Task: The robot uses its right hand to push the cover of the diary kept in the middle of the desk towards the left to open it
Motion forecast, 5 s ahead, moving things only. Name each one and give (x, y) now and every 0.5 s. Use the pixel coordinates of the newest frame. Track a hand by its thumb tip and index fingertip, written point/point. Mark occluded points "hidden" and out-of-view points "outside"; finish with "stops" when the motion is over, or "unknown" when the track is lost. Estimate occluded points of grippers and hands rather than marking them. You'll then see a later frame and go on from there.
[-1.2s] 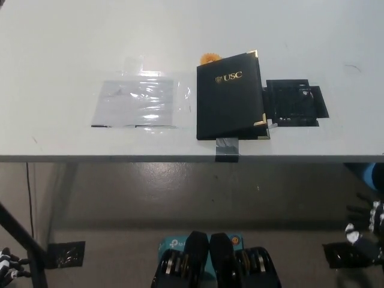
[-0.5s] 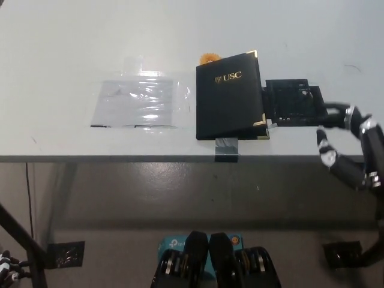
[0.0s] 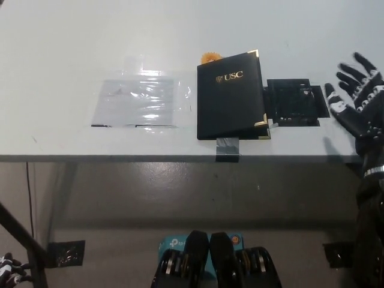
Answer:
black USC diary: (232, 98) (232, 98) (232, 98) (228, 98) (227, 98) (221, 98) (217, 96) (218, 92) (207, 94) (199, 98) (200, 97)
left robot hand: (30, 266)/(32, 278) (31, 266)/(33, 279) (36, 265)/(37, 278) (37, 267)/(42, 279) (37, 267)/(43, 280) (40, 267)/(45, 278) (43, 266)/(48, 277) (46, 264)/(51, 278) (52, 259)/(57, 275) (56, 255)/(62, 272) (58, 257)/(64, 272)
right robot hand: (328, 85)/(355, 54) (316, 84)/(349, 79) (287, 102)/(314, 97) (273, 107)/(298, 99) (252, 106)/(273, 95) (239, 105)/(260, 92) (218, 96)/(240, 82) (163, 72)/(188, 51) (149, 96)/(185, 75) (171, 131)/(193, 106) (183, 115)/(202, 90)

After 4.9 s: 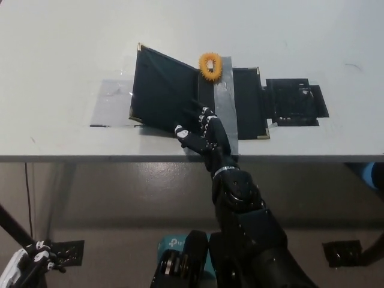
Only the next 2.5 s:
left robot hand: (58, 256)/(65, 271) (58, 262)/(63, 275) (53, 264)/(59, 278) (44, 262)/(50, 276) (39, 263)/(47, 275) (36, 262)/(41, 273)
right robot hand: (176, 124)/(193, 100) (211, 82)/(236, 52) (326, 87)/(354, 54) (375, 201)/(383, 176) (378, 231)/(383, 208) (377, 229)/(383, 205)

